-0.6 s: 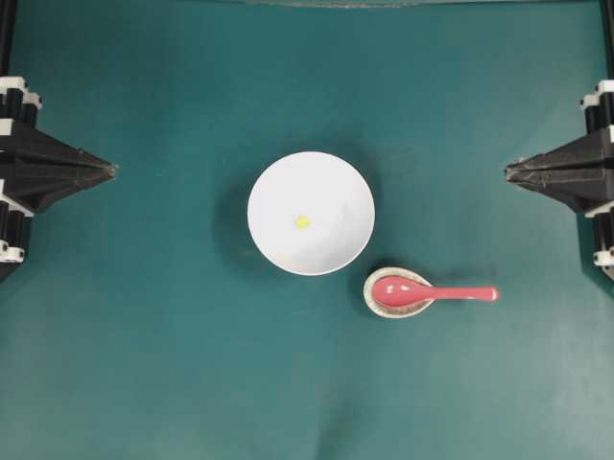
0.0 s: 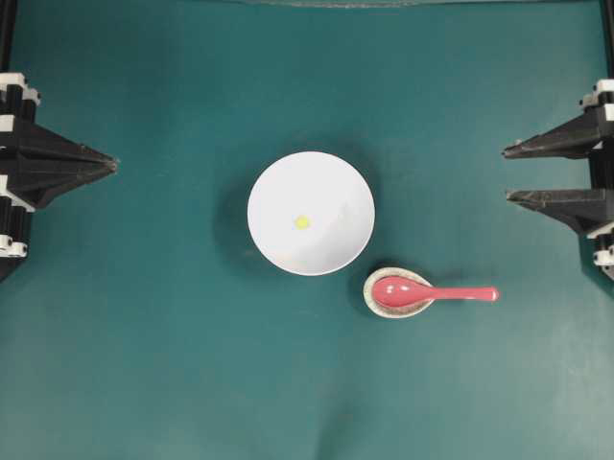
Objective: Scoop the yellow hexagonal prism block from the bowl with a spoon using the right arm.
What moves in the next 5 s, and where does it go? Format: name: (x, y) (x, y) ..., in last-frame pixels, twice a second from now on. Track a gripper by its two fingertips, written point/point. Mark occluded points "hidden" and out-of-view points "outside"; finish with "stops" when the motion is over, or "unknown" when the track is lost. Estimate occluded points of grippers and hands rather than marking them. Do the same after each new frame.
red spoon: (430, 292) (430, 292) (430, 292) (430, 292) (430, 292) (430, 292) (428, 291) (431, 296) (419, 252) (393, 212) (369, 205)
robot's right gripper: (517, 215)/(511, 139) (467, 238)/(463, 176) (446, 280)/(439, 225) (457, 313)/(449, 259) (456, 323)/(449, 270) (454, 315)/(450, 264) (453, 305)/(451, 273) (461, 310)/(456, 276) (449, 267)/(446, 232) (430, 207)/(433, 175) (385, 211)/(391, 181)

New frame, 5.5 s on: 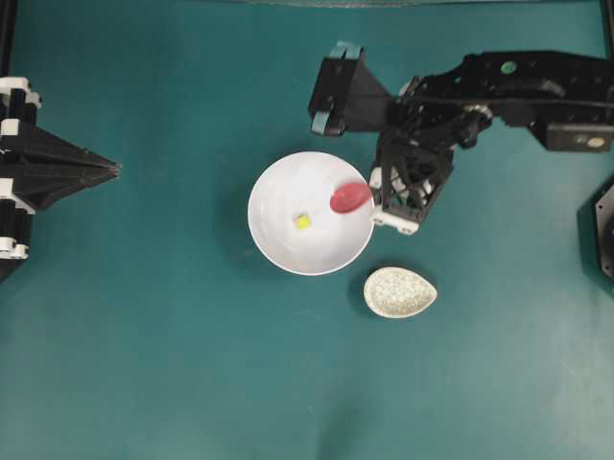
red spoon: (360, 195) (352, 208) (323, 215) (299, 211) (289, 207) (278, 197) (272, 173) (298, 131) (324, 106) (330, 101) (331, 102)
yellow hexagonal block: (302, 222) (302, 222) (285, 218) (264, 211) (255, 207) (251, 201) (240, 176) (261, 131) (292, 105) (299, 100) (299, 102)
white bowl: (311, 213) (311, 213) (309, 213) (301, 212) (298, 211) (303, 212) (311, 214) stops
robot's right gripper: (376, 203)/(384, 172) (365, 214)/(372, 183) (342, 221)/(348, 192) (315, 215)/(322, 186) (308, 214)/(315, 185) (300, 207)/(308, 177) (297, 185)/(304, 152) (344, 142)/(351, 103) (372, 123)/(378, 83) stops

